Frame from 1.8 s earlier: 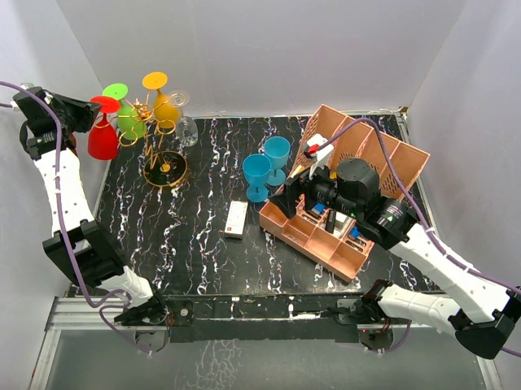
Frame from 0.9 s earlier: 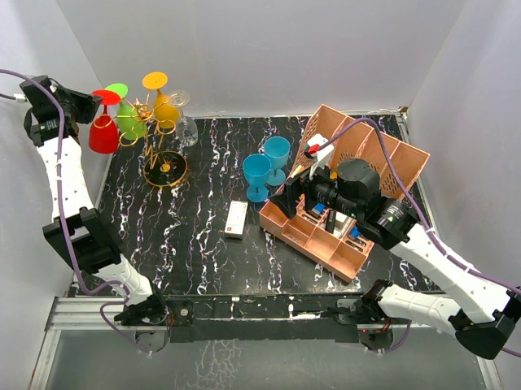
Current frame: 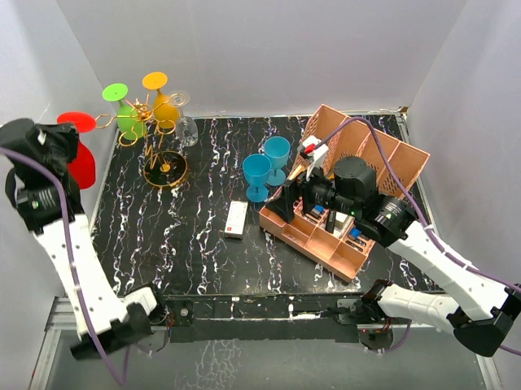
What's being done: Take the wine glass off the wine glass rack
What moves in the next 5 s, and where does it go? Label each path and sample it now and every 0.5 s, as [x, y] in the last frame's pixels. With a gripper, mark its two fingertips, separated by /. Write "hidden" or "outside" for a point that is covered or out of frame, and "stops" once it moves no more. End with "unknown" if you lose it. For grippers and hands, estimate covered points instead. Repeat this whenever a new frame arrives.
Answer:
red wine glass: [79, 154] [161, 118] [222, 159] [231, 179] [235, 177] [239, 183] [249, 191] [264, 197] [261, 202] [240, 188] [234, 181]
robot's left gripper: [70, 124]/[71, 123] [147, 100]/[147, 100] [196, 146]/[196, 145] [195, 167]/[194, 167] [194, 164]/[193, 164] [193, 168]/[191, 168] [210, 175]/[189, 166] [207, 192]/[205, 175] [179, 202]/[190, 183] [160, 206]/[176, 189] [150, 208]/[168, 192]
robot's right gripper: [266, 204]/[287, 184] [255, 216]/[271, 204] [247, 206]/[253, 200] [256, 192]/[257, 188] [260, 190]/[254, 185] [266, 192]/[263, 190] [275, 199]/[273, 198] [283, 201]/[283, 201] [267, 206]/[268, 205] [239, 191]/[241, 190] [229, 176]/[231, 176]

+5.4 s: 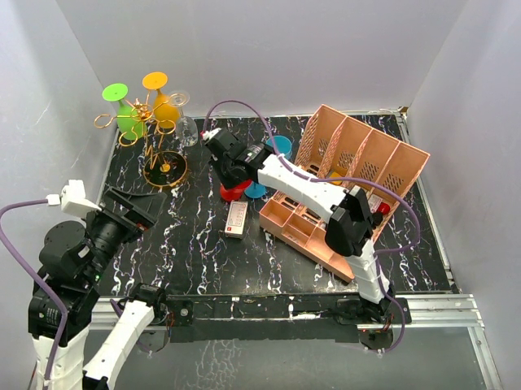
robot's left gripper: [145, 208]/[164, 192] [145, 208]/[164, 193] [144, 208]/[164, 193] [144, 209]/[164, 194] [145, 208]/[165, 193] [147, 202]/[169, 186] [153, 164]/[178, 145] [153, 132]/[179, 110] [165, 113]/[191, 94] [166, 101]/[189, 85] [165, 107]/[178, 91]
robot's right gripper: [227, 185]/[229, 184] [230, 194]/[232, 193] [234, 198]/[235, 196] [230, 199]/[232, 197] [219, 199]/[239, 183] [234, 198]/[262, 182] [257, 203]/[286, 186] [254, 197]/[284, 185] [264, 193]/[296, 183] [274, 199]/[305, 190] [277, 202]/[308, 191]

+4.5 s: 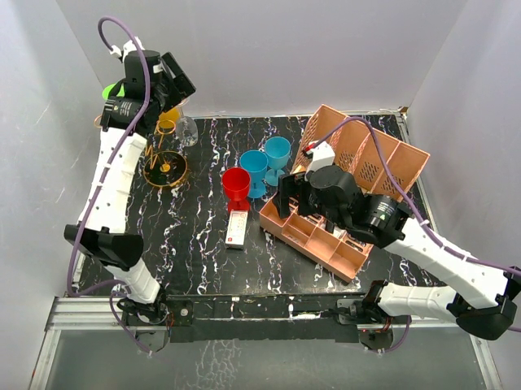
clear wine glass: [184, 123] [184, 123] [184, 122] [184, 122] [183, 123] [179, 124] [169, 126] [166, 123] [169, 121] [180, 120] [201, 122]
robot's left gripper: [166, 101]/[189, 86] [165, 107]/[178, 91] [167, 110]/[177, 96] [169, 109]/[178, 97] [171, 104]/[175, 99] [170, 101]/[173, 97] [162, 99]/[164, 97] [160, 95]/[160, 94] [159, 91]/[159, 89] [165, 92]/[165, 91] [188, 85]/[188, 84]
robot's right gripper: [273, 199]/[305, 190] [277, 202]/[308, 191] [280, 201]/[311, 190] [281, 201]/[313, 190] [283, 201]/[315, 190] [283, 200]/[315, 189] [283, 200]/[315, 189] [284, 200]/[316, 189] [284, 199]/[317, 189] [284, 199]/[317, 189] [276, 204]/[306, 194]

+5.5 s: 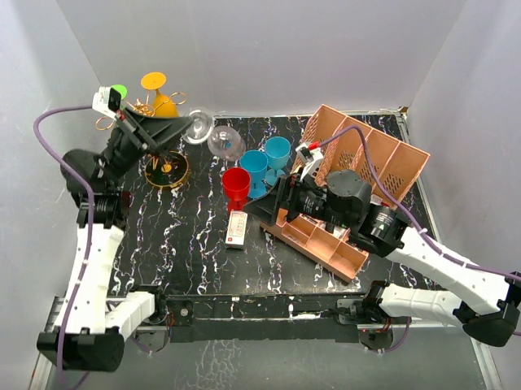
clear wine glass: [217, 138] [223, 180] [228, 183] [232, 185] [234, 183] [249, 180] [261, 188] [232, 212] [219, 209] [208, 205] [212, 205]
robot's left gripper: [191, 118]/[191, 118] [184, 167]/[183, 167] [183, 165]/[182, 164] [178, 161]/[177, 161] [184, 159]/[177, 157] [197, 167]/[182, 152] [168, 184]/[172, 165] [130, 193]/[144, 174] [118, 199]/[136, 181] [114, 202]/[134, 185] [113, 203]/[134, 186]
robot's right gripper: [243, 206]/[262, 197] [248, 204]/[255, 203] [252, 200]/[251, 194] [256, 199]/[253, 194] [257, 199]/[255, 196] [271, 186]/[272, 184] [273, 194]/[275, 193] [237, 214]/[239, 211] [214, 213]/[217, 211] [202, 214]/[205, 212] [205, 210]/[208, 208]

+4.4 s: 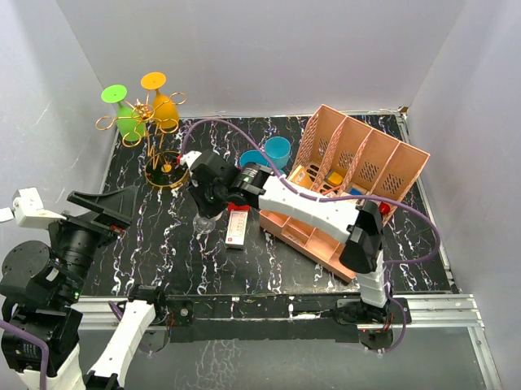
robot's left gripper: [114, 202]/[134, 185] [113, 203]/[134, 186] [110, 202]/[131, 186] [109, 200]/[132, 183] [121, 191]/[144, 172] [133, 143]/[160, 122] [109, 104]/[137, 83] [86, 104]/[107, 82] [93, 105]/[109, 90] [99, 105]/[112, 93] [103, 100]/[112, 90]
robot's right gripper: [202, 213]/[204, 211] [205, 210]/[208, 207] [206, 212]/[209, 209] [194, 206]/[212, 191] [244, 220]/[270, 200] [272, 215]/[300, 195] [273, 216]/[301, 195] [273, 212]/[302, 191] [272, 211]/[300, 190] stops

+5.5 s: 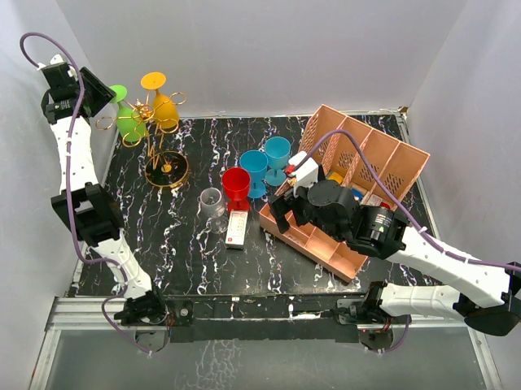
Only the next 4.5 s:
green wine glass: [125, 116] [116, 113] [107, 111] [108, 110] [113, 109] [119, 114] [123, 104] [124, 102] [112, 90] [99, 79]
robot's left gripper: [104, 102]/[113, 93] [106, 98]/[111, 93] [108, 88]/[109, 87] [110, 86]/[110, 85] [112, 84]/[112, 83] [117, 88]/[117, 88] [117, 79]/[117, 78] [116, 77]/[116, 76] [108, 70]/[108, 70] [86, 52]/[86, 51]

